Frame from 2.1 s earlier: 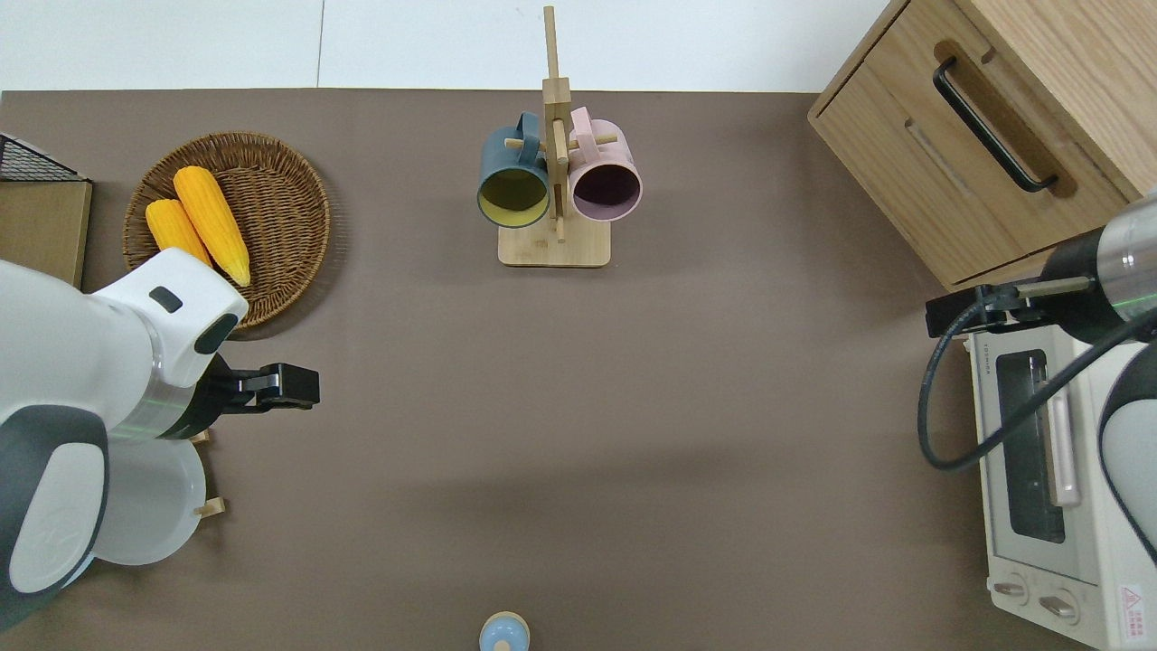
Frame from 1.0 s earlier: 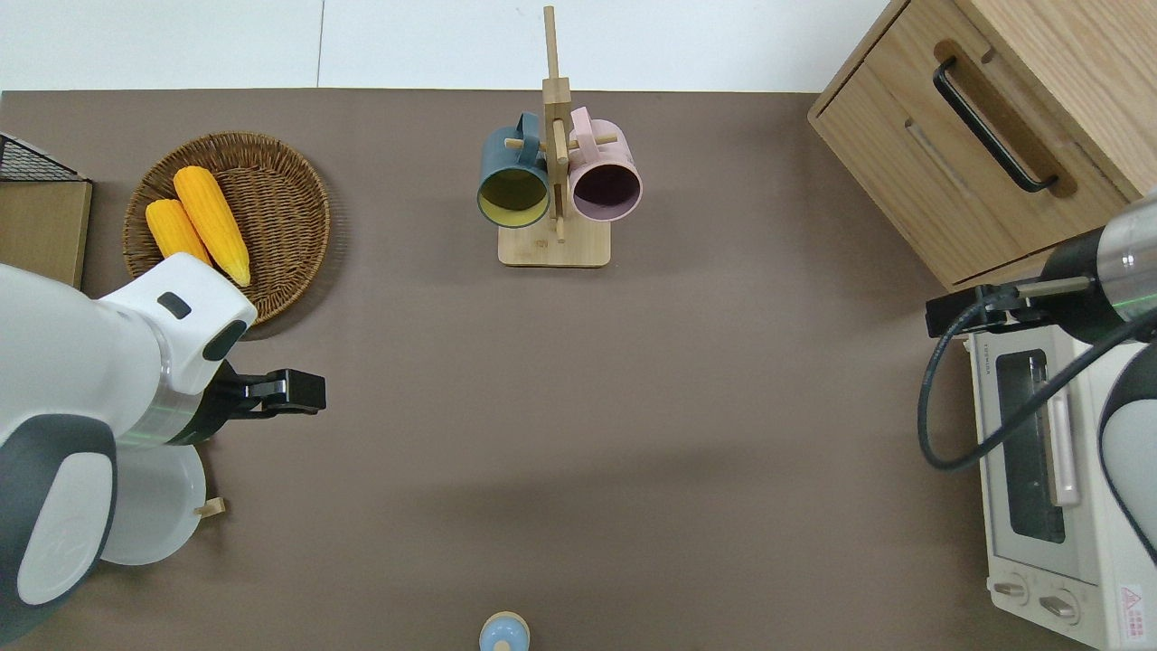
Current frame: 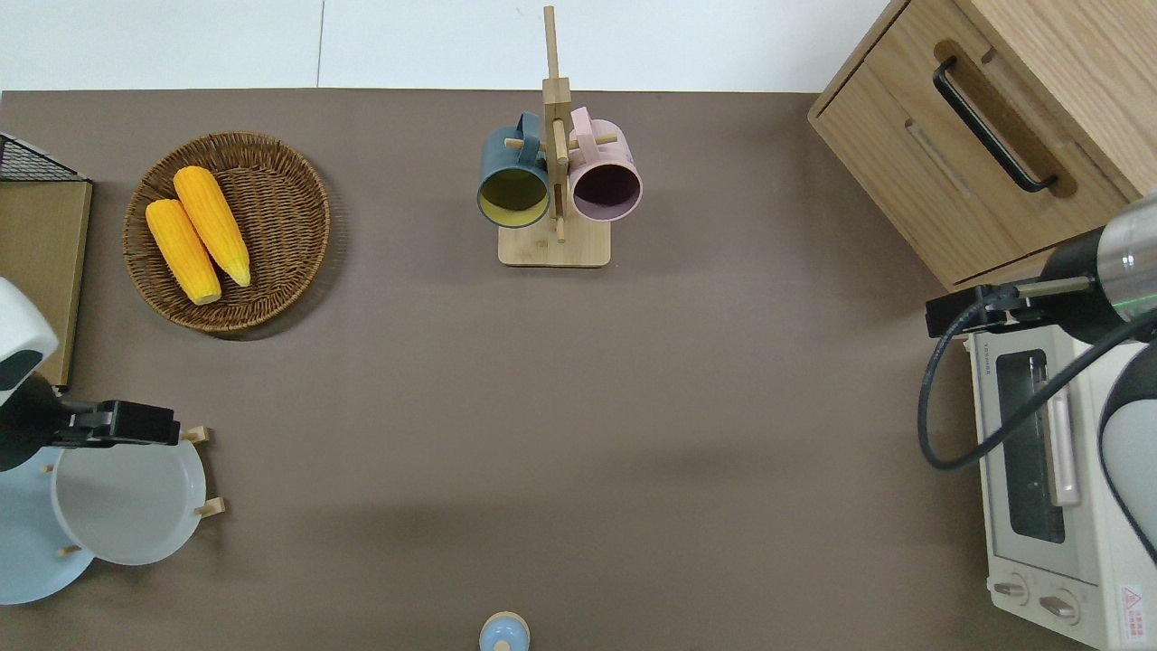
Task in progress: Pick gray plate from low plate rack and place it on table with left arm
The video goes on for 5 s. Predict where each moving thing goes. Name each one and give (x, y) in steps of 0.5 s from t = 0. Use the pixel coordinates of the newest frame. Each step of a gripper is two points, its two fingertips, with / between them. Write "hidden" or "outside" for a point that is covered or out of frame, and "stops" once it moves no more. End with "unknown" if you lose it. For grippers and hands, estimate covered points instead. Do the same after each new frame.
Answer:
robot's left gripper: (130, 451)/(35, 451) (97, 463)/(1, 461) (89, 477)/outside (93, 492)/(6, 489) (121, 503)/(38, 499) (118, 505)/(38, 501) (127, 504)/(48, 500) (127, 504)/(68, 501) (102, 501)/(94, 500) (102, 500)/(94, 500) (86, 501)/(78, 500)

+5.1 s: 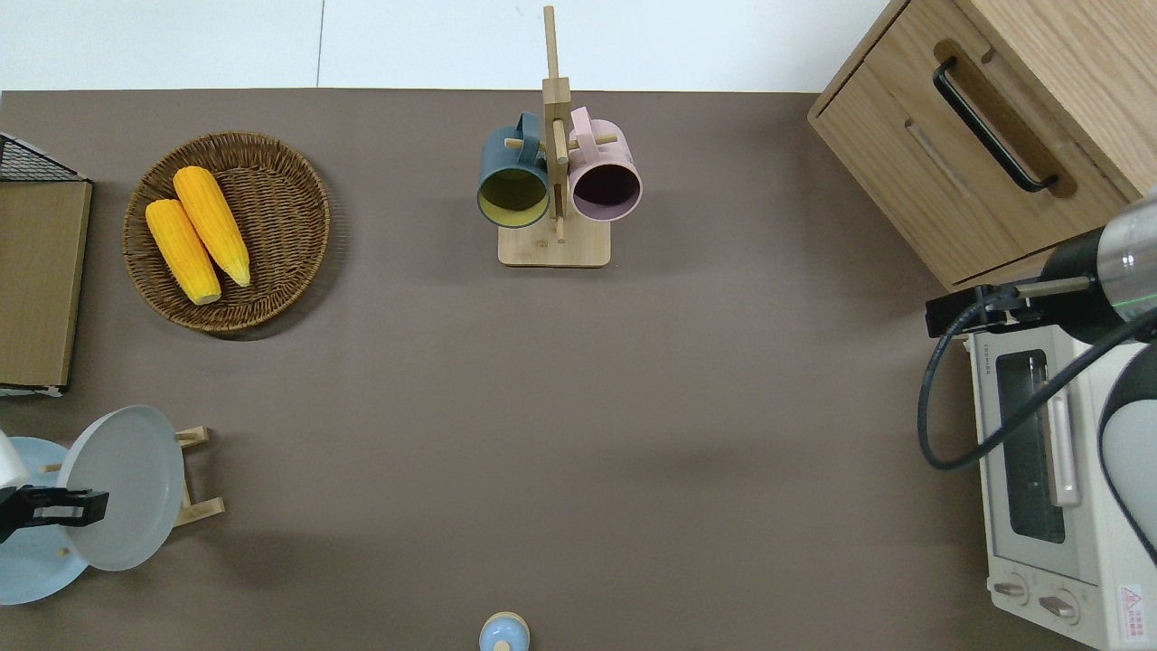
gray plate: (121, 488) (123, 494) (137, 500) (203, 495) (238, 489) (273, 487) (308, 488) (321, 486) (325, 486) (323, 486) (326, 477)
robot's left gripper: (77, 502)/(69, 501) (54, 507)/(45, 507) (104, 512)/(96, 512) (166, 506)/(160, 507) (211, 498)/(206, 499) (255, 496)/(251, 497) (278, 499)/(274, 500) (290, 495)/(287, 496) (297, 494)/(287, 497) (300, 490)/(265, 500) (288, 465)/(245, 473)

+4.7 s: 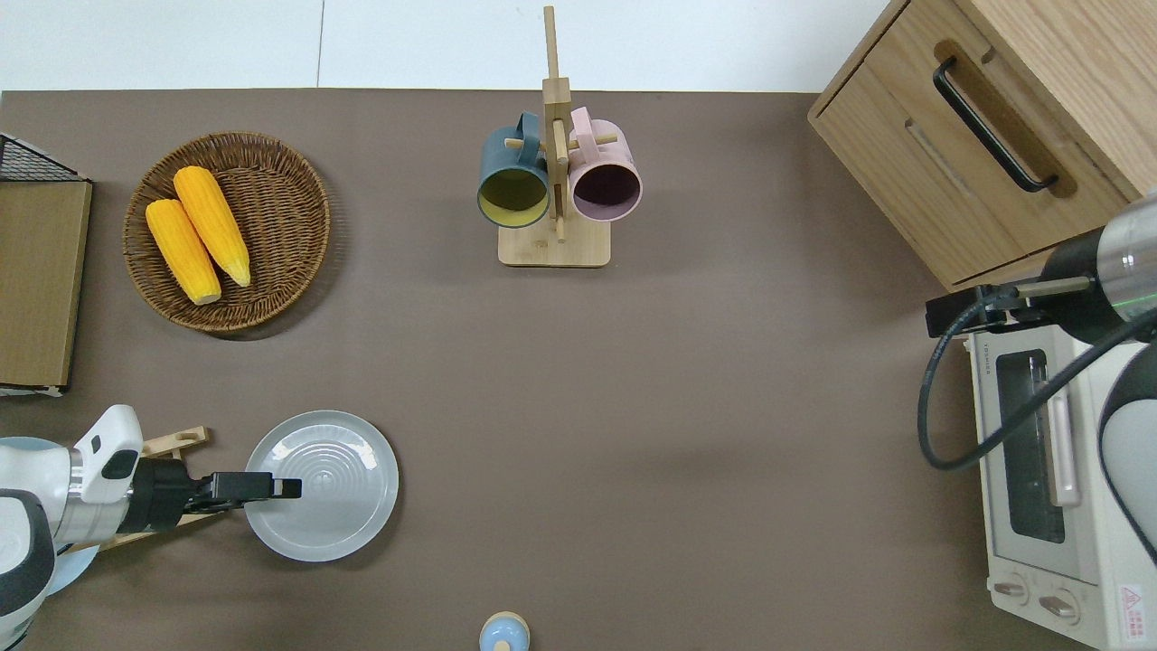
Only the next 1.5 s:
robot's left gripper: (297, 484)/(261, 492) (292, 451)/(242, 461) (310, 454)/(238, 469) (309, 444)/(218, 461)

